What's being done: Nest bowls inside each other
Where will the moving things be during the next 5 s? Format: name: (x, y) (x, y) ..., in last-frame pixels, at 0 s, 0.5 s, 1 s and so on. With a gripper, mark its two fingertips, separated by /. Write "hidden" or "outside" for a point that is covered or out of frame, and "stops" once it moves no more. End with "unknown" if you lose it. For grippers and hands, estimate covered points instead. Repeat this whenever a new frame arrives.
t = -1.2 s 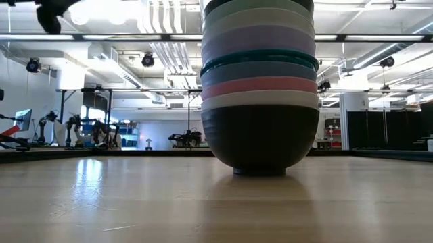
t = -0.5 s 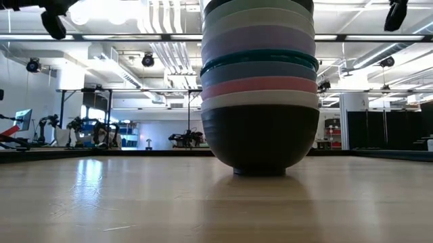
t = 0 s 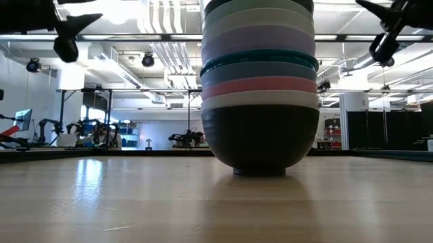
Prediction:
robot's left gripper: (104, 14)/(101, 2) (110, 65)/(107, 53) (108, 78)/(103, 70) (109, 89)/(104, 82) (109, 94)/(104, 88) stops
robot's right gripper: outside (340, 16)/(338, 19) (335, 53)/(334, 56) stops

